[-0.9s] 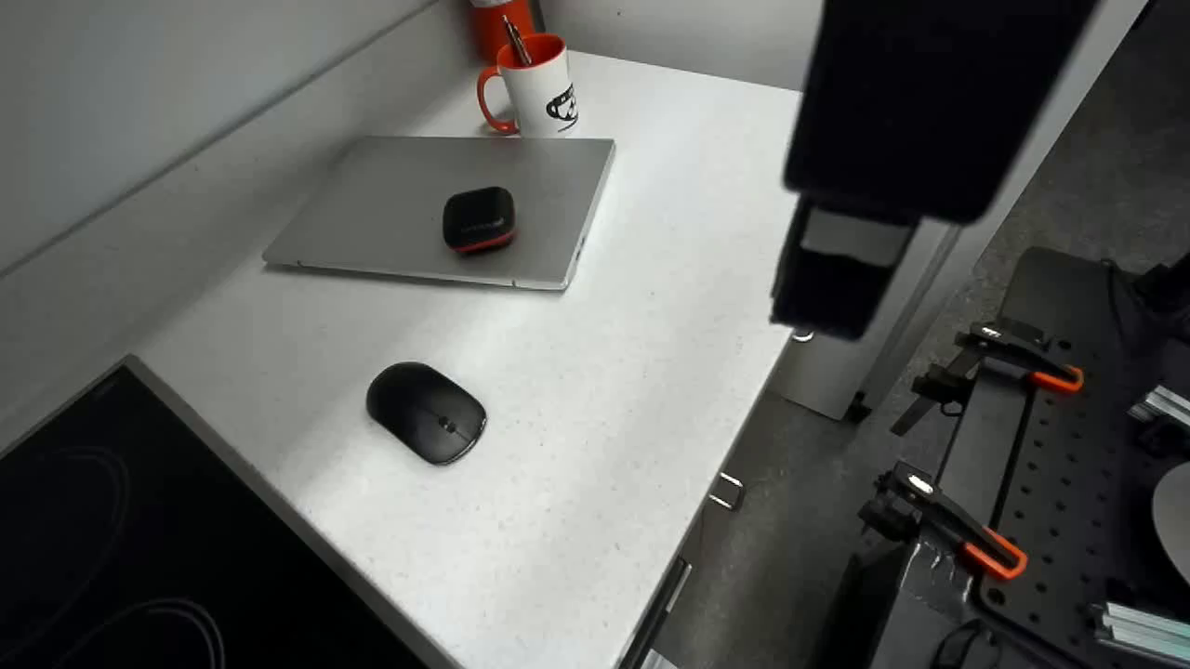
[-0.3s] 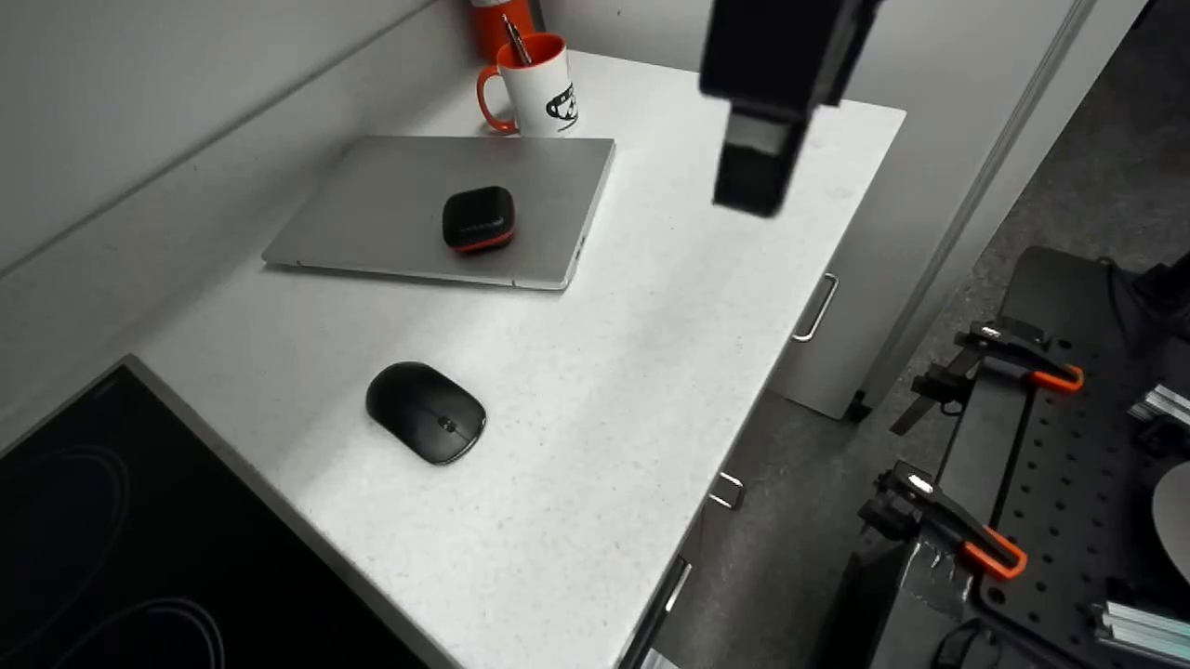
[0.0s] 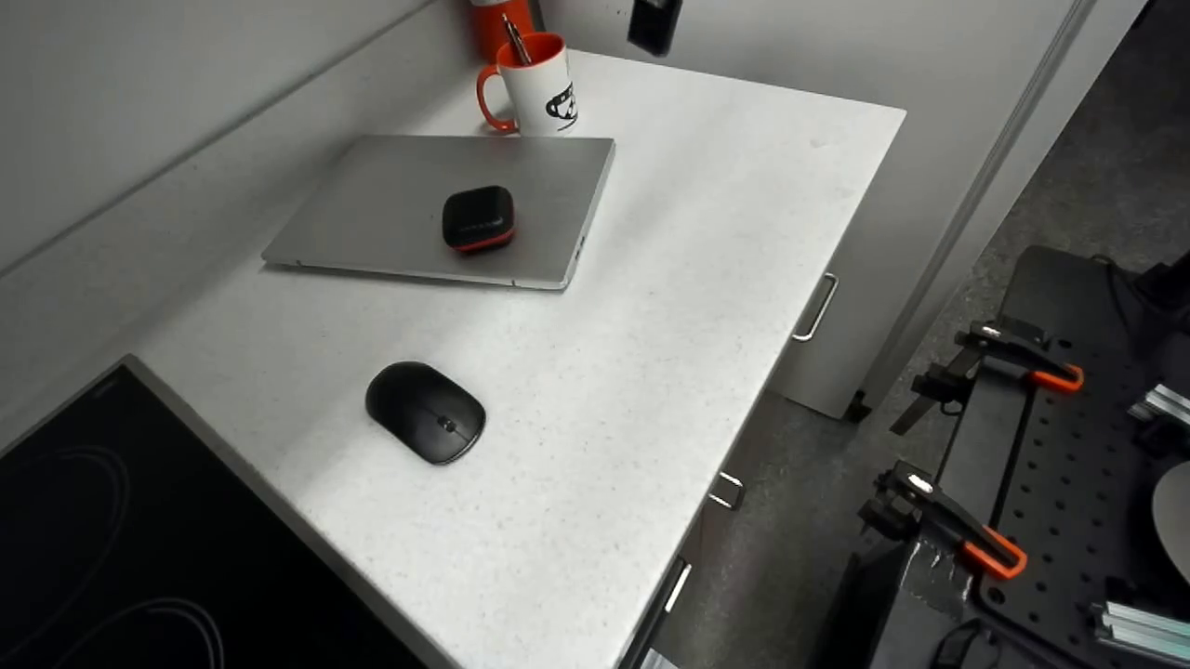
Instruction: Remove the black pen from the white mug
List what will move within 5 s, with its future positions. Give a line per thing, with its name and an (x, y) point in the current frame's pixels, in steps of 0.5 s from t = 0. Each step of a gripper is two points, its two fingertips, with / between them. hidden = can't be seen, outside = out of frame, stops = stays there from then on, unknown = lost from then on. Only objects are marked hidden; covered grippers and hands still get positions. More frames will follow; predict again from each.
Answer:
black robot gripper: (647, 52)/(656, 46) (632, 42)/(644, 39) (580, 24)/(595, 9) outside outside outside outside outside (489, 19)/(533, 2) (474, 27)/(530, 8) (480, 36)/(530, 19)

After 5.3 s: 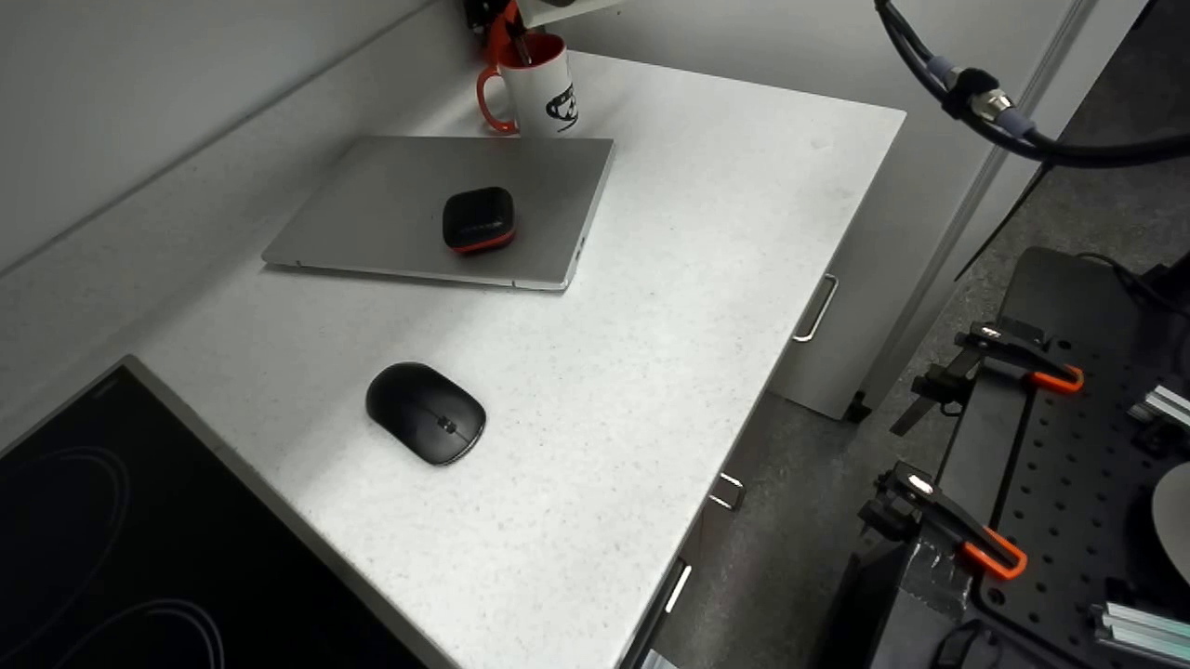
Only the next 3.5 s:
black pen: (528, 65) (528, 62) (525, 38) (545, 9) (628, 44) (689, 97) (681, 126) (679, 133)
black robot gripper: (483, 41)/(530, 24) (509, 35)/(520, 28) (506, 20)/(517, 13) outside outside (656, 75)/(670, 69) (643, 112)/(660, 104) (624, 99)/(674, 74)

